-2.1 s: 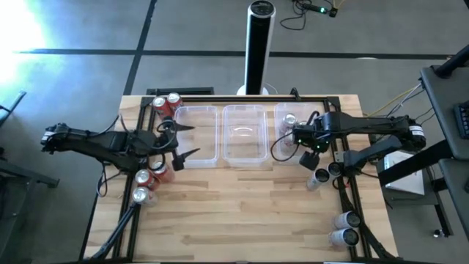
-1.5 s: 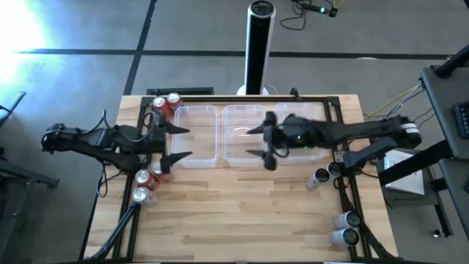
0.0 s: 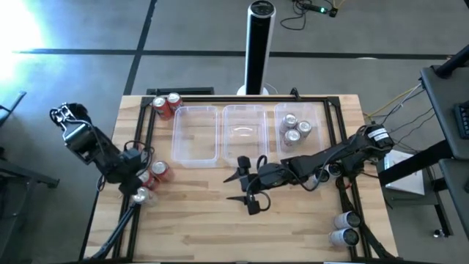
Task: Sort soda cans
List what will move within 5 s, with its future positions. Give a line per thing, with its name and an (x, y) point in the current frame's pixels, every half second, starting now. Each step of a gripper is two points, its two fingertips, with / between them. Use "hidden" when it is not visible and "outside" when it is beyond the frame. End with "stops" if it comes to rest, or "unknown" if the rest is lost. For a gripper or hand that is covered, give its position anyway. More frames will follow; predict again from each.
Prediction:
left gripper: (151, 171)/(141, 190) (150, 172)/(139, 191) (150, 175)/(139, 194) (151, 177)/(140, 196) (150, 178)/(140, 197) (149, 177)/(138, 196) (150, 181)/(141, 200) (150, 184)/(144, 202) (150, 185)/(146, 204) (151, 187)/(146, 204) (152, 189)/(146, 204)

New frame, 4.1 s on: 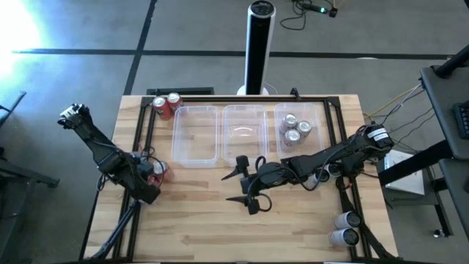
silver soda can: hidden hidden (148, 197) (153, 198) (159, 199) (165, 200) (169, 203) (172, 207) (179, 208) (199, 202) (207, 202)
left gripper: (150, 186)/(147, 204) (151, 188)/(146, 204) (152, 190)/(146, 205) (157, 191)/(151, 206) (163, 192)/(156, 207) (168, 193)/(162, 208) (171, 196)/(166, 211) (174, 199)/(170, 215) (180, 200)/(177, 216) (200, 192)/(200, 210) (207, 191)/(208, 211)
right gripper: (221, 180)/(225, 199) (222, 180)/(226, 200) (223, 180)/(227, 200) (221, 181)/(225, 202) (219, 183)/(222, 204) (216, 185)/(220, 206) (216, 187)/(219, 208) (217, 189)/(220, 210) (218, 190)/(219, 211) (216, 190)/(214, 212) (209, 192)/(206, 215)

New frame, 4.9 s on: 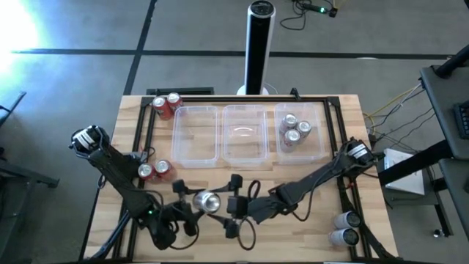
silver soda can: (207, 201) (210, 207) (213, 210) (217, 199) (221, 188) stops
left gripper: (207, 190)/(208, 210) (210, 194)/(209, 215) (213, 194)/(210, 216) (214, 183)/(211, 203) (215, 172)/(212, 189) (217, 173)/(214, 189) (219, 175)/(215, 190) (221, 177)/(217, 190) (217, 173)/(214, 188) stops
right gripper: (209, 191)/(206, 214) (207, 195)/(204, 218) (209, 198)/(206, 220) (227, 196)/(222, 219) (245, 194)/(238, 217) (241, 190)/(234, 211) (236, 187)/(229, 206) (232, 183)/(224, 200) stops

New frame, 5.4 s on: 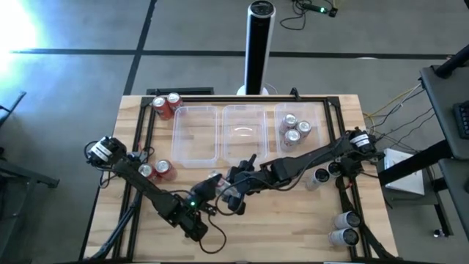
silver soda can: (222, 186) (226, 188) (222, 185) (219, 193) (217, 200) (214, 208) (212, 204) (210, 199) (217, 196) (226, 195) (232, 195)
left gripper: (221, 175)/(215, 188) (221, 175)/(223, 199) (194, 172)/(203, 188) (203, 180)/(206, 199) (211, 189)/(210, 210) (219, 197)/(213, 221) (220, 194)/(214, 217) (219, 189)/(217, 211) (224, 186)/(225, 206) (229, 184)/(233, 203) (231, 183)/(239, 200)
right gripper: (228, 183)/(221, 196) (230, 183)/(224, 196) (224, 178)/(221, 193) (221, 185)/(218, 202) (218, 192)/(214, 211) (215, 199)/(210, 220) (215, 195)/(210, 216) (214, 190)/(210, 212) (219, 187)/(215, 210) (225, 186)/(221, 207) (230, 186)/(225, 203)

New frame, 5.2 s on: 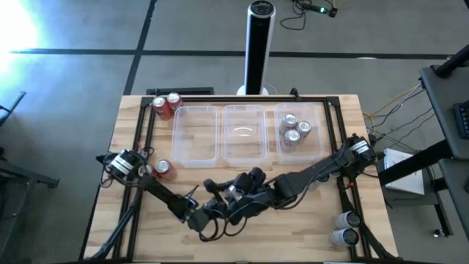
silver soda can: (234, 194) (226, 189) (228, 187) hidden hidden (306, 130) (304, 136) (302, 143) (299, 146) stops
left gripper: (232, 183)/(241, 199) (219, 179)/(228, 197) (207, 175)/(215, 193) (208, 183)/(211, 204) (212, 191)/(213, 212) (214, 188)/(215, 210) (216, 188)/(217, 211) (217, 189)/(218, 212) (218, 189)/(218, 211) (207, 177)/(210, 198) (181, 164)/(185, 185)
right gripper: (232, 186)/(226, 202) (229, 182)/(223, 198) (234, 180)/(228, 196) (251, 176)/(247, 192) (272, 160)/(268, 176) (300, 129)/(298, 144) (305, 128)/(301, 143) (304, 136)/(298, 150) (303, 138)/(296, 154) (300, 127)/(291, 146) (278, 140)/(269, 157)

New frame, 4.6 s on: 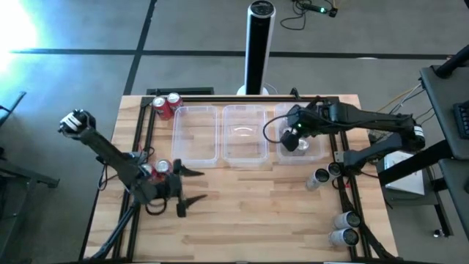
red soda can: (166, 170) (166, 170) (166, 170) hidden hidden hidden hidden hidden (182, 181) (192, 147) (193, 124)
left gripper: (204, 174)/(207, 195) (176, 162)/(179, 182) (163, 159)/(157, 180) (164, 159)/(158, 179) (167, 158)/(164, 179) (169, 163)/(163, 183) (172, 164)/(166, 180) (176, 175)/(171, 190) (185, 173)/(182, 190) (192, 139)/(194, 156) (192, 117)/(196, 132)
right gripper: (299, 125)/(290, 144) (273, 144)/(263, 161) (261, 171)/(251, 188) (259, 178)/(250, 197) (260, 180)/(251, 200) stops

